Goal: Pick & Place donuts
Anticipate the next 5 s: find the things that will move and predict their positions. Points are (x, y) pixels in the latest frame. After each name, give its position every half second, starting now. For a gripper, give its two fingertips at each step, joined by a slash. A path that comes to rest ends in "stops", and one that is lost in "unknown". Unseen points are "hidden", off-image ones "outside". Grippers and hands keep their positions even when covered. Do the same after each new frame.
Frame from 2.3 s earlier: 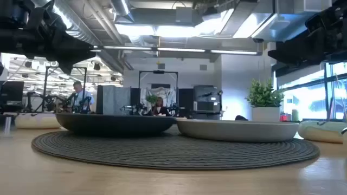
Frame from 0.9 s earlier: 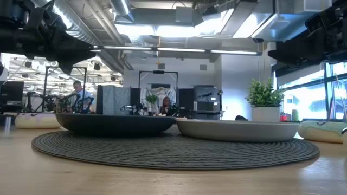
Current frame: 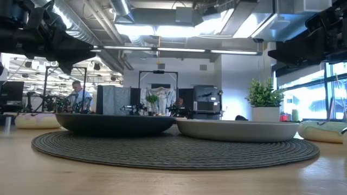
small chocolate-drizzled donut: hidden hidden hidden hidden hidden hidden hidden hidden (230, 103) (230, 114) (230, 122)
robot's right gripper: (276, 48)/(268, 54) (276, 48)/(268, 54) (276, 45)/(268, 57) (273, 48)/(267, 59) (256, 62)/(256, 70) (244, 101)/(247, 104) (235, 122)/(240, 122) (237, 126)/(240, 126) (229, 109)/(229, 109) (227, 108)/(228, 109) (228, 124)/(228, 124)

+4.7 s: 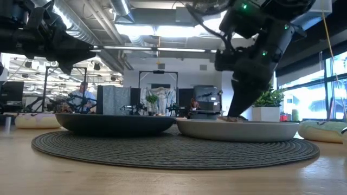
large pink-frosted donut: (38, 121) (38, 121) (38, 121) (38, 121) (38, 120) (38, 119) (85, 85) (120, 94) (127, 109) (129, 111) (127, 115)
robot's left gripper: (96, 56)/(94, 50) (96, 51)/(94, 45) (98, 41)/(97, 35) (87, 79)/(88, 76) (43, 114)/(44, 115) (39, 120)/(39, 120) (89, 84)/(89, 84) (126, 92)/(126, 92) (129, 109)/(129, 109) (131, 107)/(131, 108) (127, 106)/(126, 110)
robot's right gripper: (228, 121)/(229, 121) (228, 124)/(228, 124) (226, 118)/(227, 120) (235, 93)/(237, 94) (233, 81)/(235, 83) (234, 82)/(235, 83) (239, 85)/(240, 85) stops

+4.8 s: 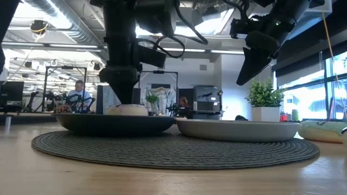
small purple-frosted donut: hidden hidden hidden hidden hidden hidden (134, 56) (166, 36) (169, 34) (171, 34) (173, 35)
robot's left gripper: (128, 108)/(128, 109) (111, 91)/(110, 95) (17, 78)/(18, 79) outside outside outside (140, 51)/(140, 51) (161, 37)/(162, 37) (167, 31)/(167, 30) (168, 29)/(168, 28) (168, 29)/(169, 28)
robot's right gripper: (238, 85)/(240, 85) (238, 85)/(240, 85) (242, 91)/(244, 90) (239, 89)/(241, 89) (237, 88)/(238, 88) (230, 83)/(232, 84) (189, 43)/(189, 47) (173, 24)/(176, 25) (171, 22)/(175, 24) (173, 25)/(177, 27) (177, 29)/(177, 29)

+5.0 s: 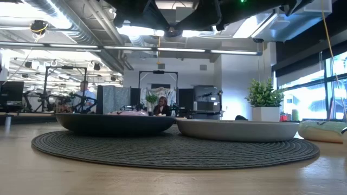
small purple-frosted donut: (173, 35) (181, 36) (208, 67) (240, 106) (253, 123) stops
robot's left gripper: (168, 29)/(169, 28) (166, 27)/(169, 26) (145, 44)/(149, 41) (142, 48)/(145, 43) (142, 48)/(145, 43) (141, 49)/(143, 43) (56, 68)/(49, 59) outside outside outside outside
robot's right gripper: (177, 29)/(177, 29) (182, 31)/(183, 31) (245, 88)/(245, 88) (251, 114)/(251, 114) (255, 119)/(254, 120) (248, 116)/(247, 117) (235, 103)/(235, 103) (233, 102)/(234, 102) (232, 101)/(233, 102) stops

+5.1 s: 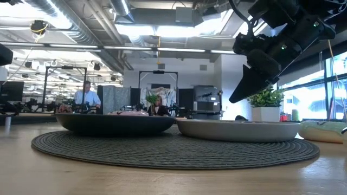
large white donut with blue drizzle: hidden hidden hidden hidden hidden hidden (73, 53) (90, 85) (97, 100) (95, 110) (85, 112)
robot's left gripper: outside outside outside outside outside outside (44, 51)/(44, 51) (95, 82)/(95, 82) (98, 87)/(98, 87) (92, 108)/(92, 108) (83, 107)/(82, 106)
robot's right gripper: (230, 101)/(232, 102) (230, 102)/(232, 102) (230, 102)/(232, 102) (230, 102)/(232, 102) (230, 102)/(232, 102) (230, 102)/(232, 102) (230, 102)/(231, 102) (229, 105)/(230, 104) (226, 103)/(228, 104) (218, 95)/(220, 97) (216, 93)/(218, 95)

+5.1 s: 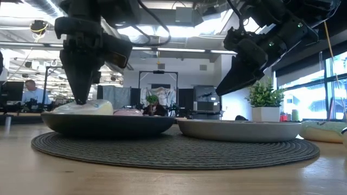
large white donut with blue drizzle: (82, 112) (89, 105) (87, 104) (90, 107) (89, 108) stops
robot's left gripper: (81, 106)/(80, 105) (90, 97)/(90, 95) (84, 96)/(84, 94) (90, 99)/(90, 96) (81, 100)/(81, 96) (70, 71)/(69, 63) outside outside outside outside outside

